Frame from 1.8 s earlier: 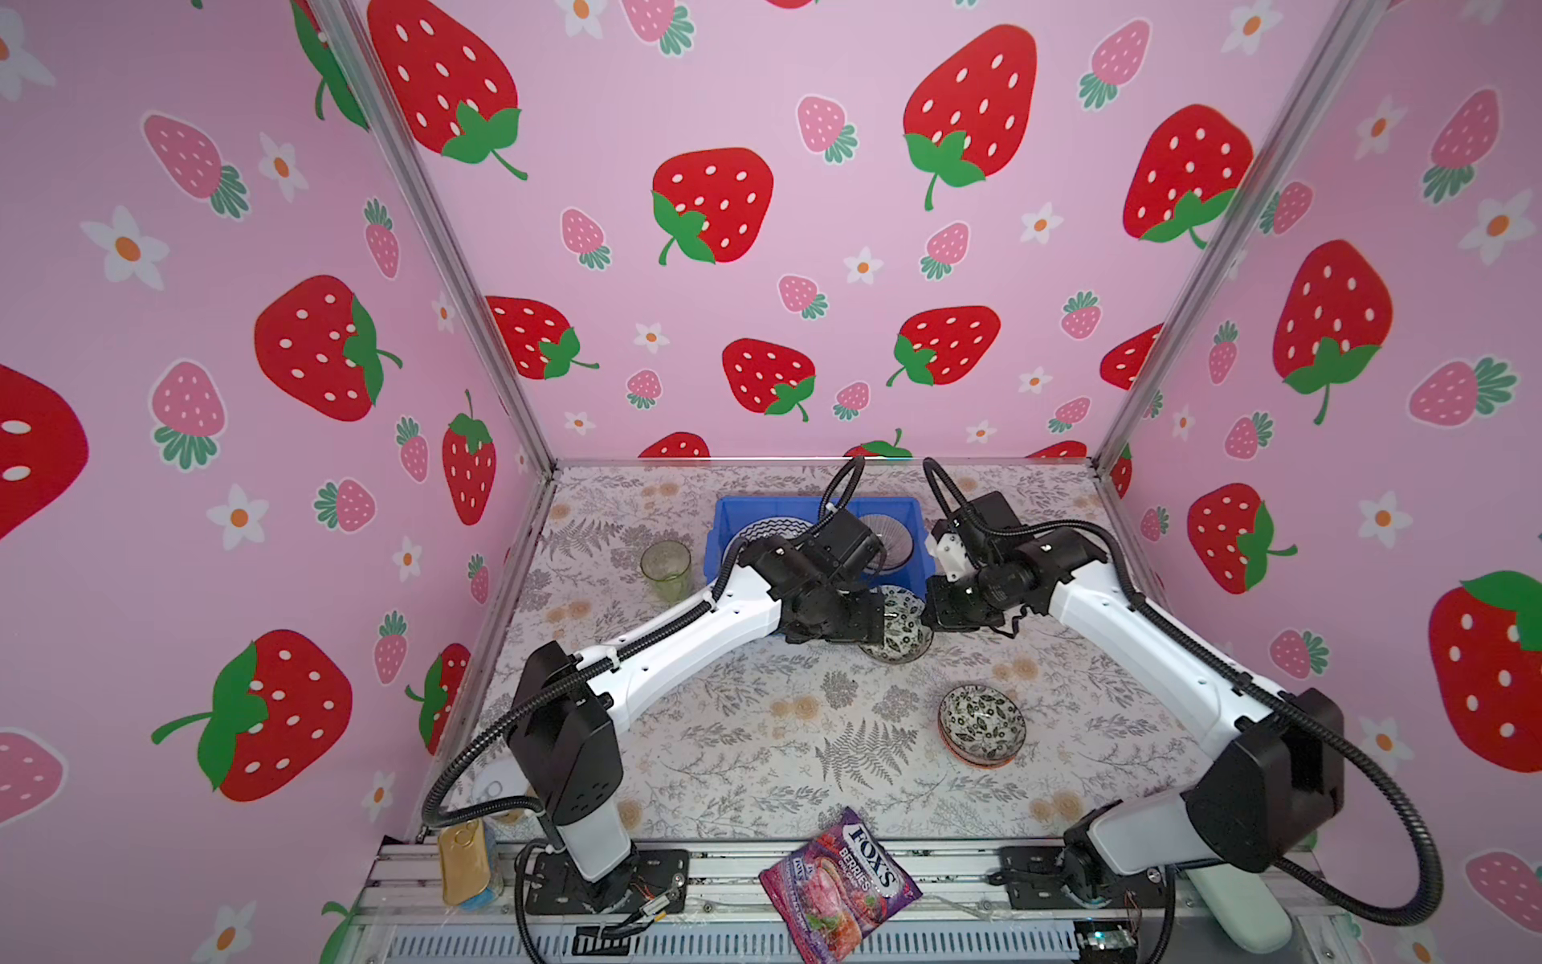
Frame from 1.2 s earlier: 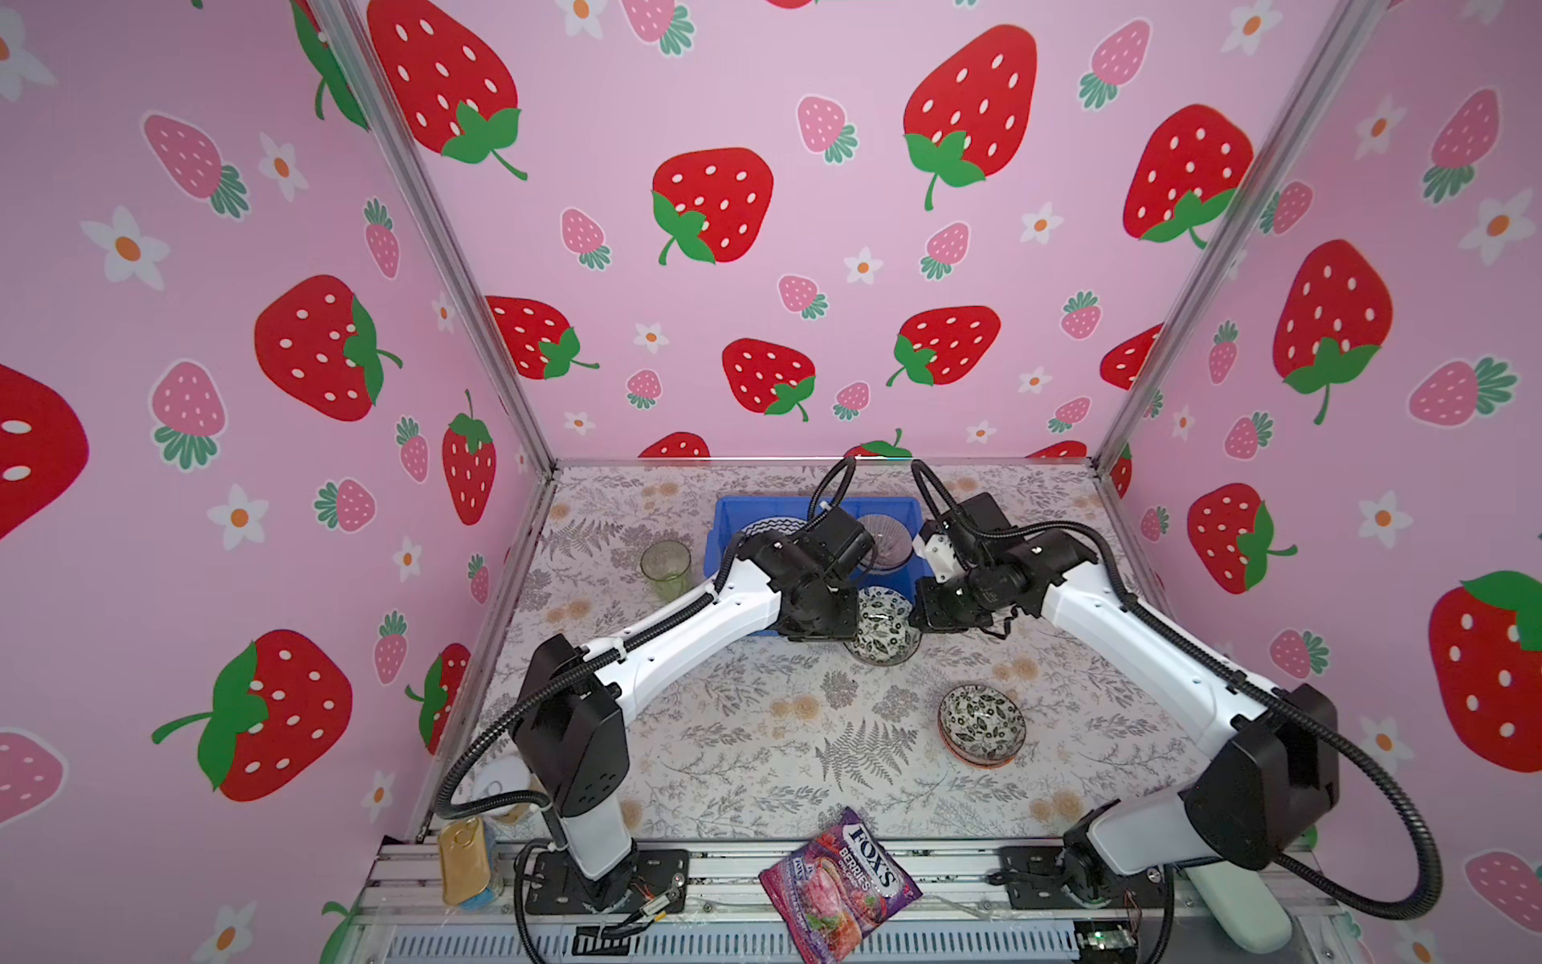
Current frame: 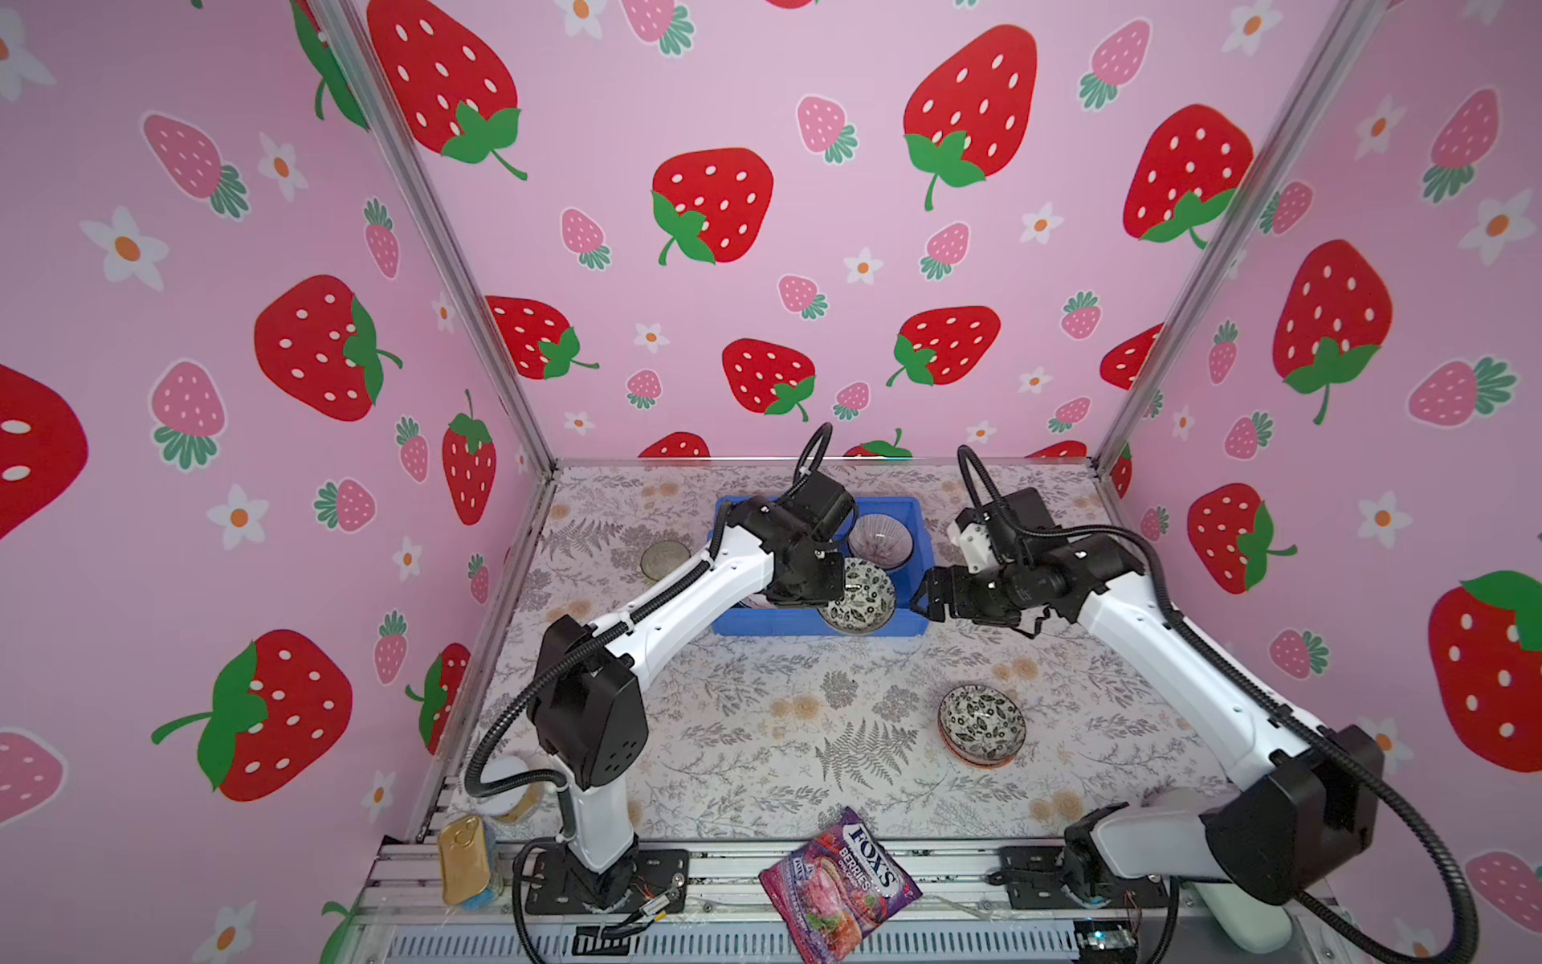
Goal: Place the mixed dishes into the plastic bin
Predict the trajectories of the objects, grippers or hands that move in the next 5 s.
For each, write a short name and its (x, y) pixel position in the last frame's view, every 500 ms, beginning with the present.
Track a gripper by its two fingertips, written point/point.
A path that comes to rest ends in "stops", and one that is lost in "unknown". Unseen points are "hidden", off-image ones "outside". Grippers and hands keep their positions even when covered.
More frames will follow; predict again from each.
black-and-white leaf-patterned bowl: (855, 593) (867, 554) (877, 519) (879, 533) stops
left gripper: (843, 583)/(838, 595) (853, 546)/(850, 558) (863, 512)/(860, 524) (865, 524)/(863, 536) (866, 523)/(864, 536) (870, 519)/(867, 531) (870, 520)/(867, 532) (870, 516)/(869, 534) (868, 509)/(869, 532) (865, 501)/(867, 528) (851, 504)/(853, 540)
right gripper: (913, 600)/(930, 619) (942, 609)/(962, 631) (969, 618)/(993, 641) (969, 625)/(993, 647) (971, 627)/(993, 648) (970, 629)/(992, 648) (967, 627)/(991, 648) (966, 627)/(990, 648) (966, 627)/(990, 648) (966, 627)/(990, 648) (983, 665)/(1000, 682)

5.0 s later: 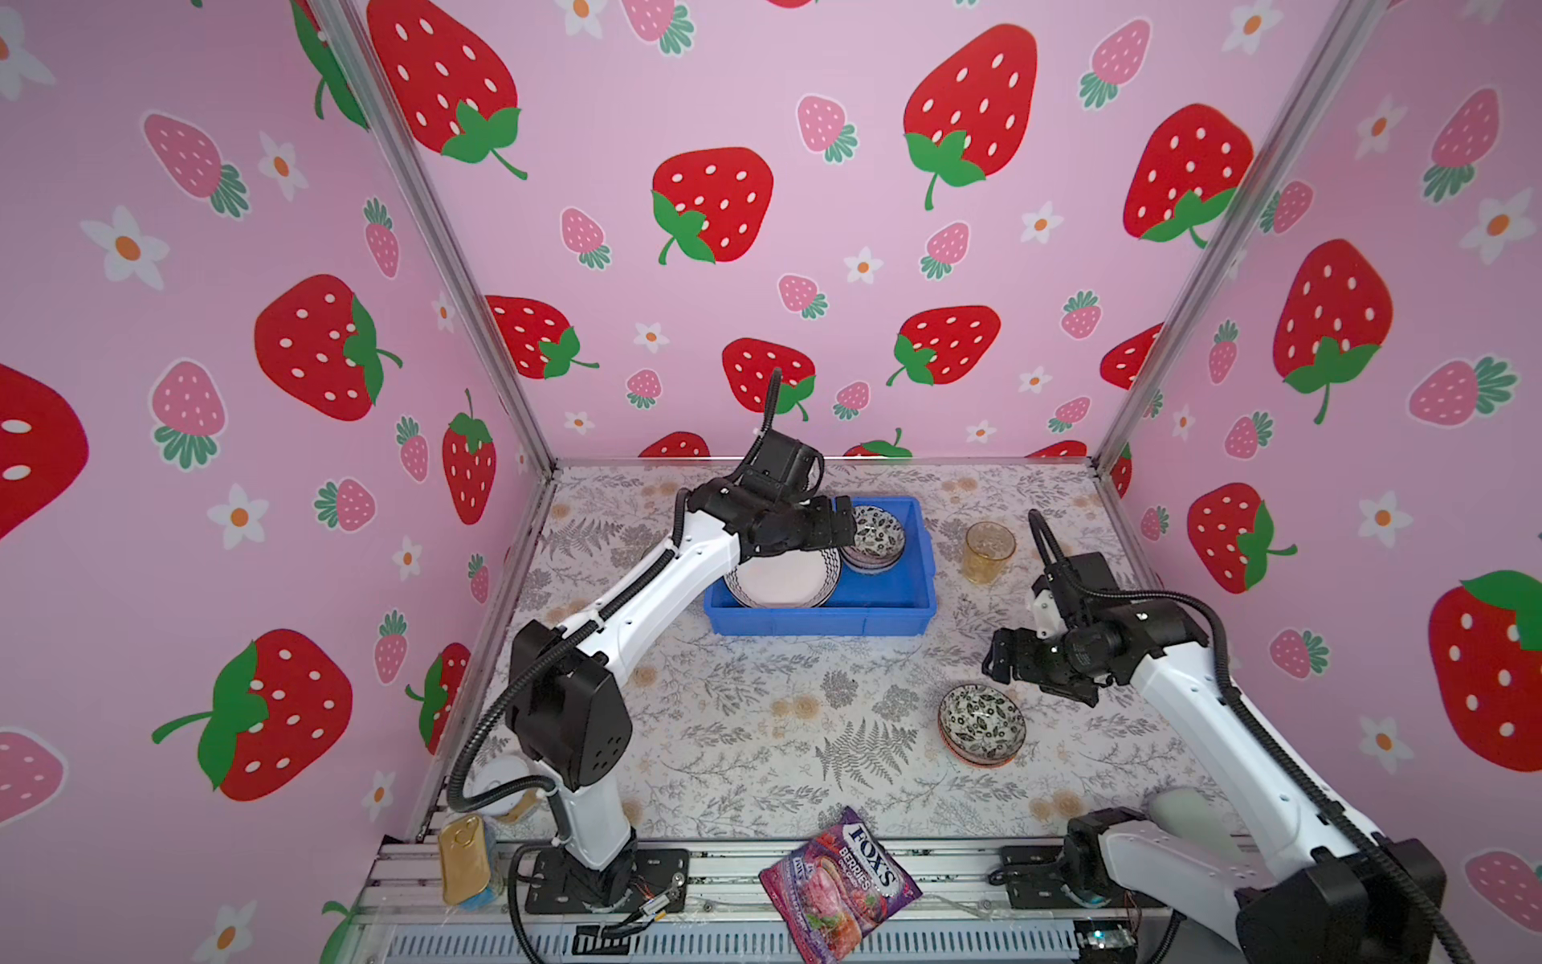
black-and-white leaf-patterned bowl: (981, 721) (981, 721) (973, 718) (965, 716) (964, 709) (964, 701) (964, 699) stops
left gripper: (851, 504)/(853, 540) (812, 564)/(819, 602) (820, 585)/(825, 626) (830, 590)/(835, 631) (840, 597)/(845, 638) (863, 610)/(865, 652) (894, 624)/(893, 668) (924, 635)/(921, 679) (946, 647)/(941, 687) (945, 661)/(938, 689) (942, 671)/(935, 689)
right gripper: (983, 665)/(1000, 682) (993, 713)/(1007, 730) (997, 724)/(1006, 735) (1000, 723)/(1007, 733) (1001, 715)/(1007, 725) (1002, 709)/(1007, 718) (1001, 705)/(1007, 715) (999, 699)/(1006, 709) stops

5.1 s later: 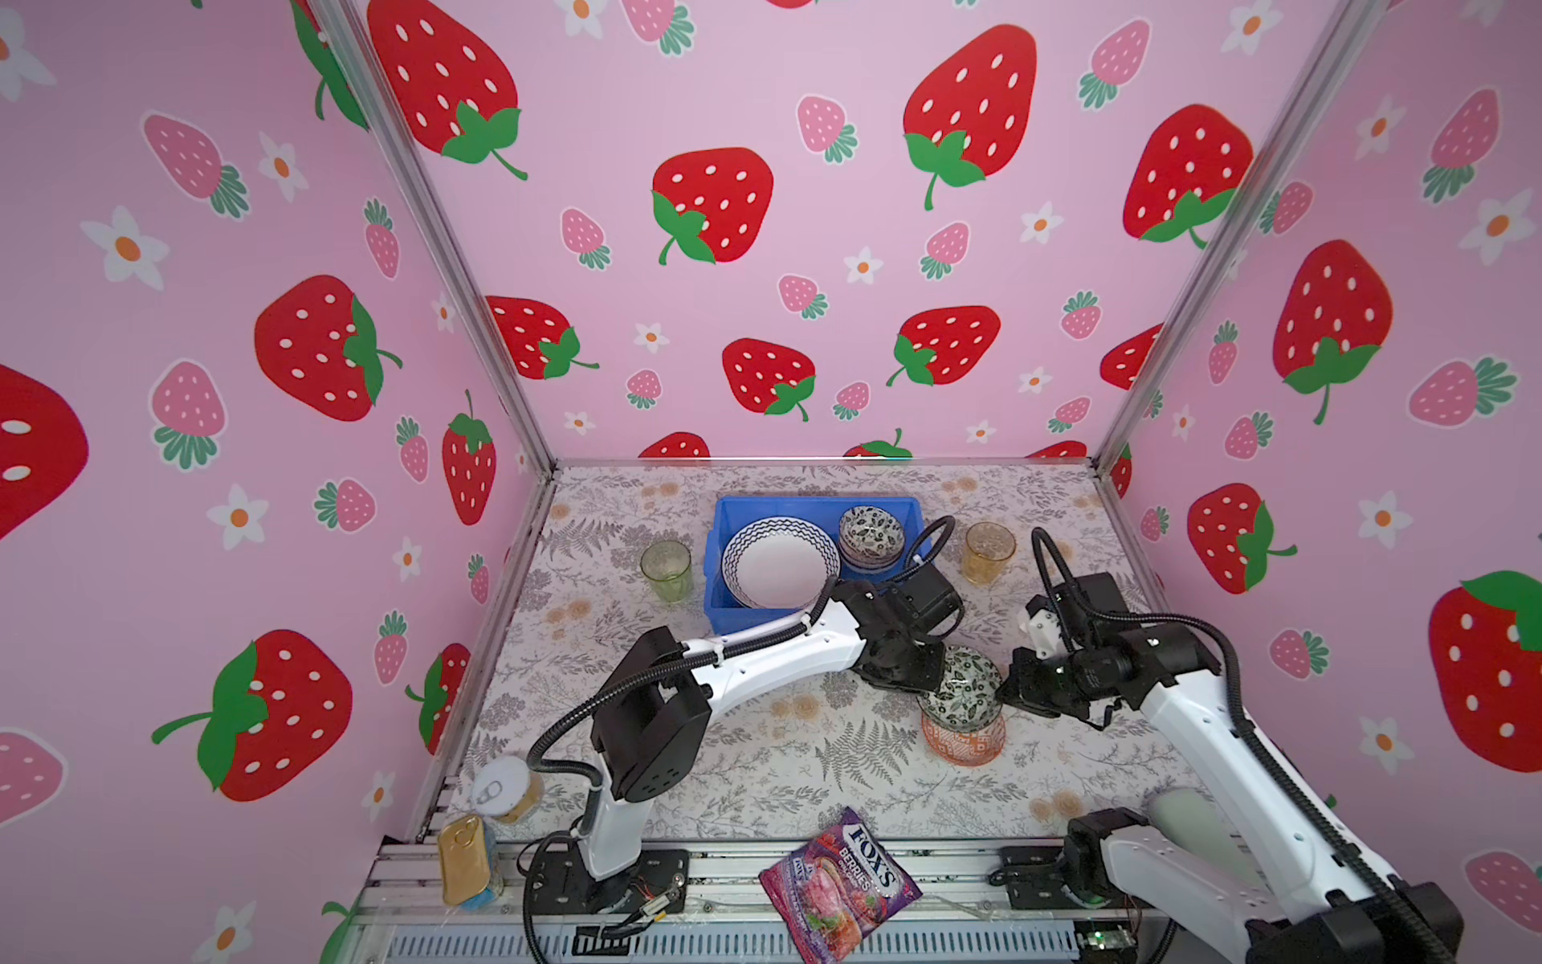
black-and-white leaf-patterned bowl: (961, 689) (961, 692) (958, 693) (941, 658) (912, 577) (891, 523) (875, 511) (872, 518) stops
left gripper: (942, 672)/(935, 689) (944, 674)/(936, 691) (942, 673)/(934, 690) (923, 639)/(916, 655) (892, 565)/(886, 580) (873, 516)/(869, 531) (860, 504)/(858, 518) (855, 510)/(852, 522) (851, 514)/(849, 526) (855, 514)/(853, 529) (860, 501)/(862, 525)
right gripper: (998, 692)/(1005, 704) (991, 687)/(1005, 702) (984, 674)/(1004, 693) (980, 651)/(1004, 674) (987, 649)/(1010, 672) (991, 662)/(1013, 684) stops

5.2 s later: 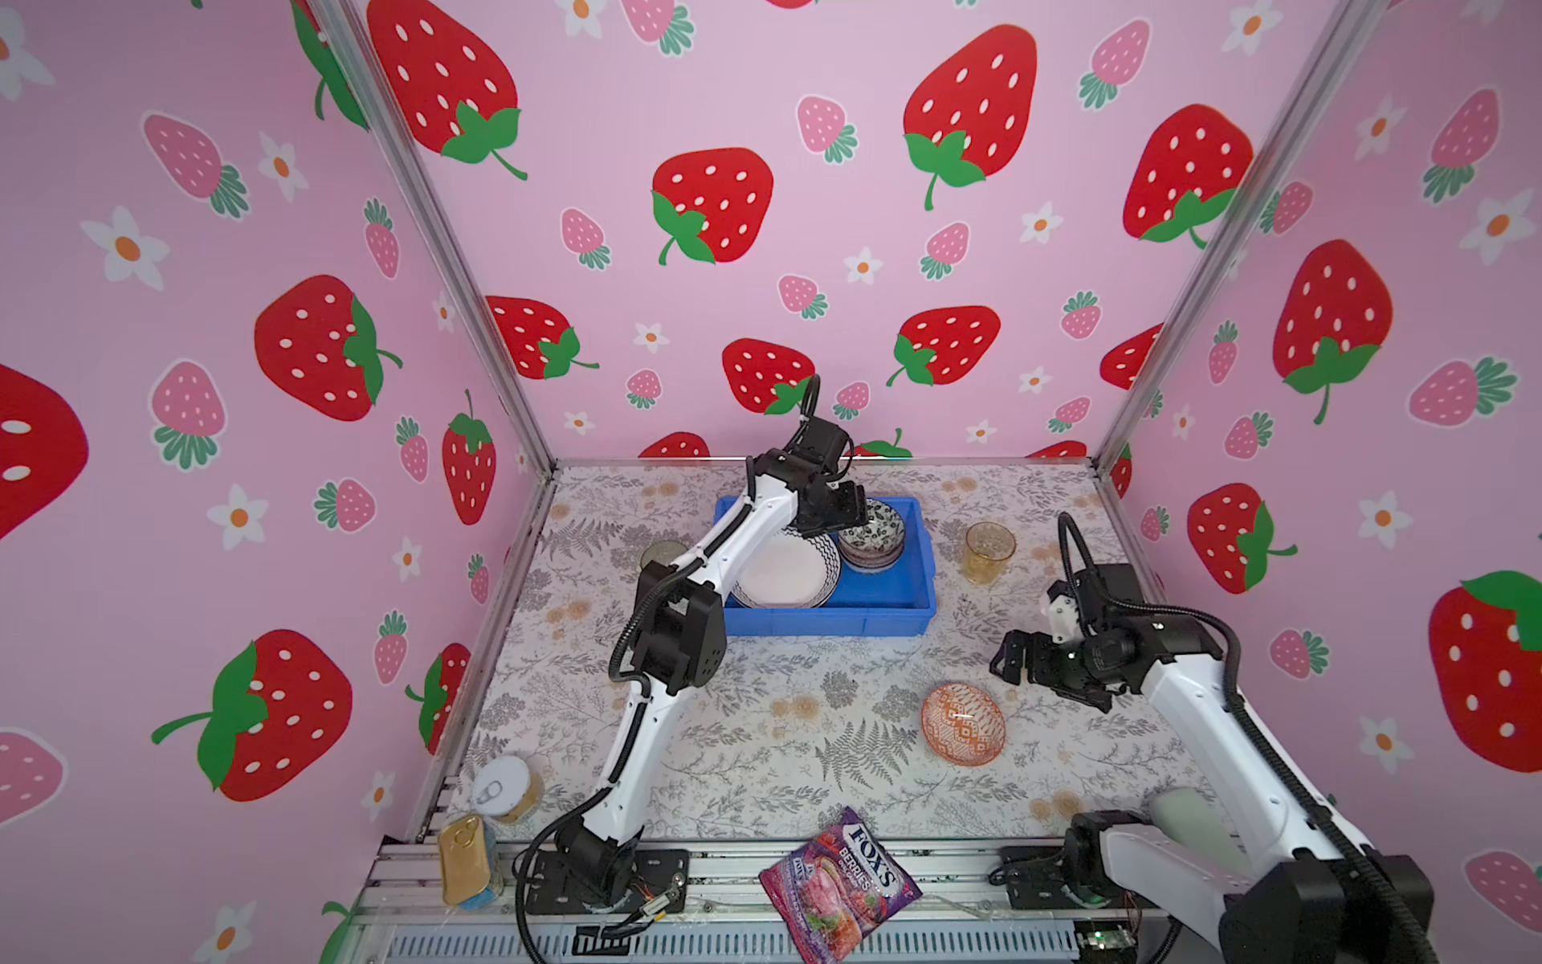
orange patterned bowl: (964, 723) (964, 723) (964, 723) (964, 723) (964, 723) (966, 716) (938, 683) (896, 646) (853, 622) stops
left gripper: (863, 496)/(865, 523) (843, 490)/(848, 526) (824, 496)/(831, 540) (807, 521)/(814, 564) (800, 533)/(807, 578) (802, 538)/(807, 582) (819, 553)/(824, 597) (833, 572)/(836, 616) (831, 590)/(831, 631) (824, 605)/(822, 634) (829, 612)/(824, 629)
right gripper: (990, 665)/(1012, 684) (983, 697)/(1004, 715) (981, 721)/(998, 735) (988, 721)/(998, 733) (985, 725)/(995, 735) (989, 722)/(997, 731) (965, 688)/(971, 698) (923, 646)/(928, 658) (877, 615)/(882, 627) stops

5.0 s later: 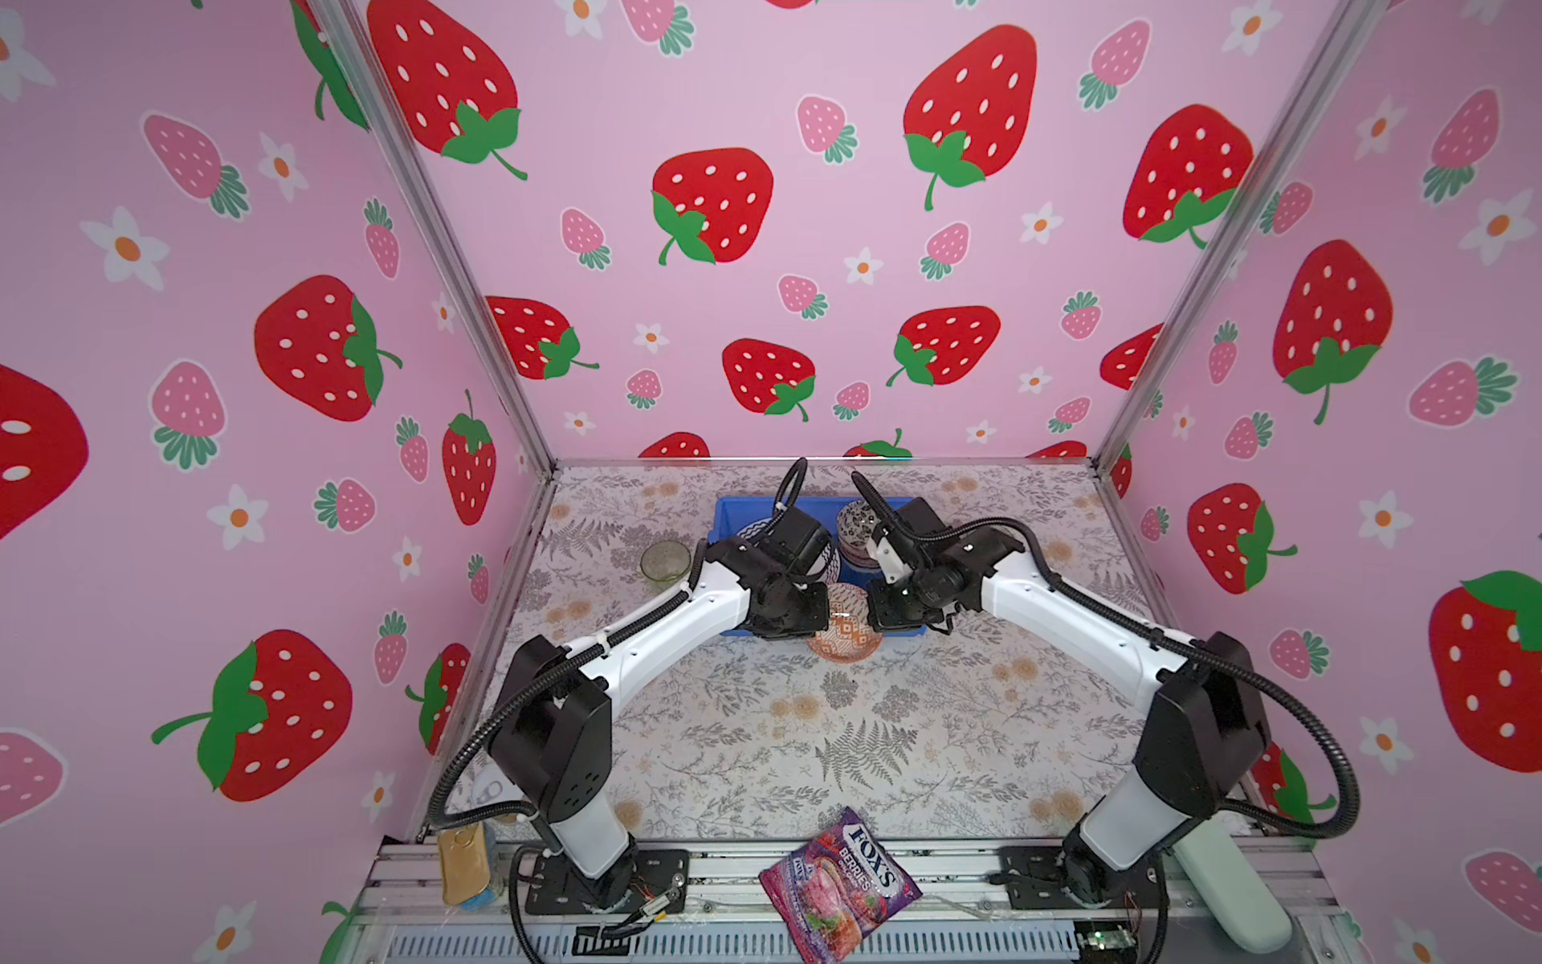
orange patterned bowl: (843, 622) (852, 582) (861, 529) stops
left gripper: (829, 612)/(824, 629) (834, 573)/(831, 588) (841, 521)/(838, 535) (858, 504)/(855, 518) (853, 501)/(851, 516) (855, 504)/(853, 518) (856, 504)/(854, 518) (857, 504)/(855, 518) (859, 500)/(859, 518) (863, 493)/(866, 517) (867, 485)/(872, 512)
right gripper: (867, 612)/(877, 629) (910, 599)/(930, 619) (956, 606)/(980, 627) (971, 629)/(995, 648) stops

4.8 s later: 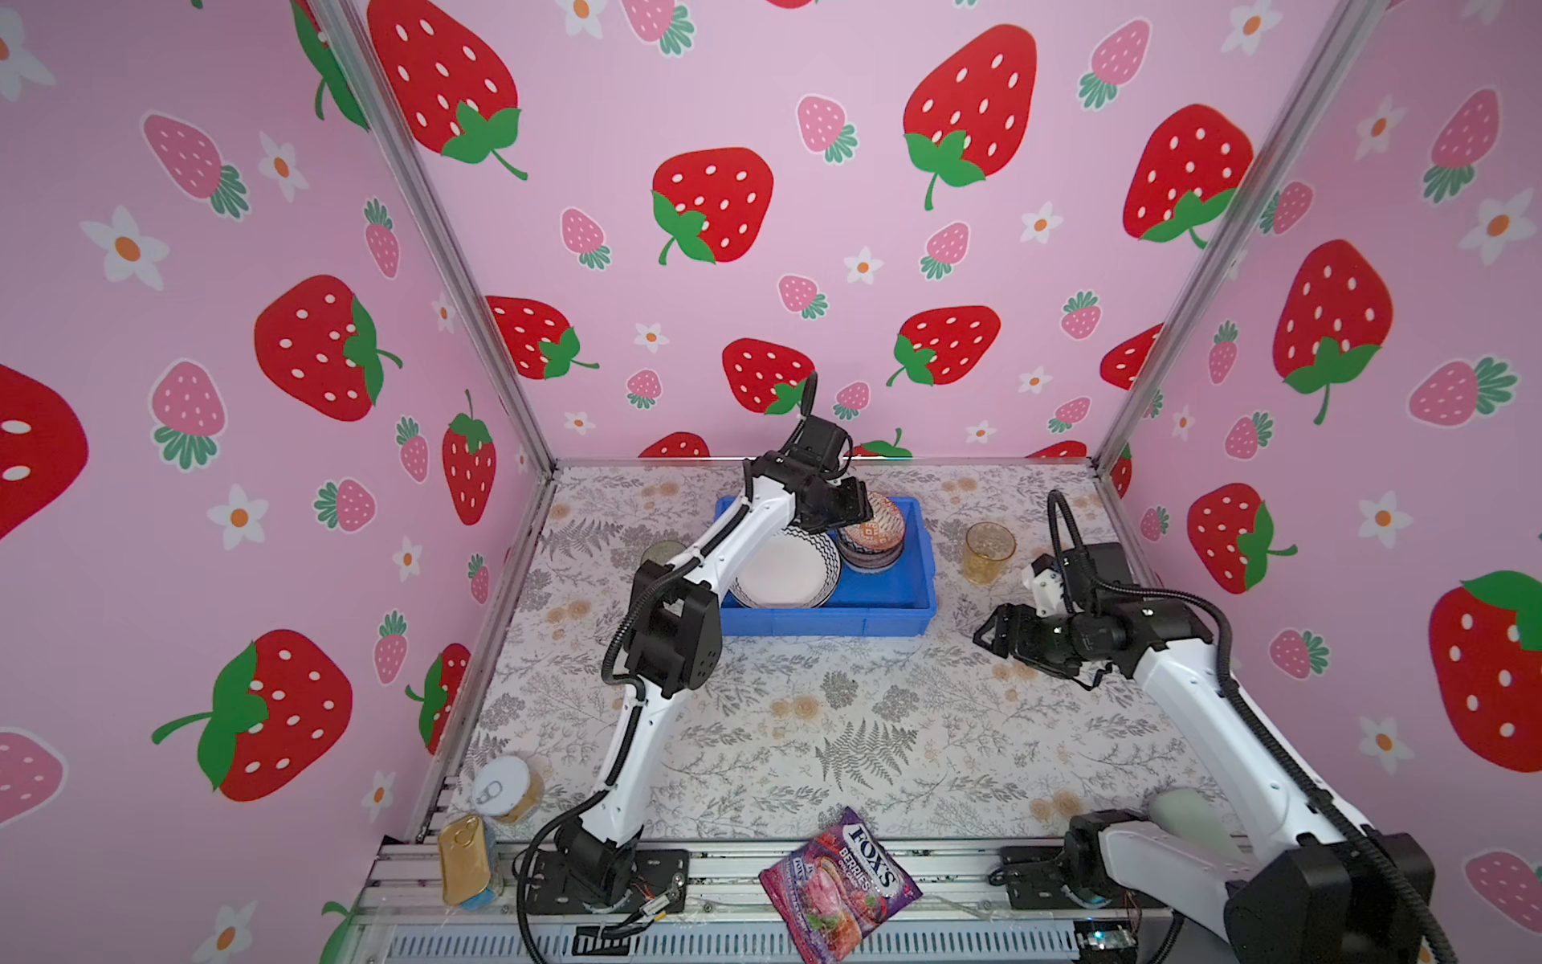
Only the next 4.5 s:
left gripper: (865, 489)/(870, 516) (869, 479)/(874, 507) (871, 468)/(877, 499) (872, 466)/(879, 497) (871, 477)/(879, 509) (871, 475)/(881, 506) (848, 463)/(859, 498) (761, 495)/(775, 533) (690, 542)/(706, 581) (665, 563)/(684, 602)
right gripper: (973, 639)/(995, 658) (971, 637)/(995, 658) (971, 636)/(995, 658) (971, 636)/(995, 658) (971, 636)/(995, 658) (969, 634)/(994, 655) (956, 606)/(983, 625) (954, 543)/(976, 561) (993, 526)/(1009, 539) (1000, 531)/(1015, 543)

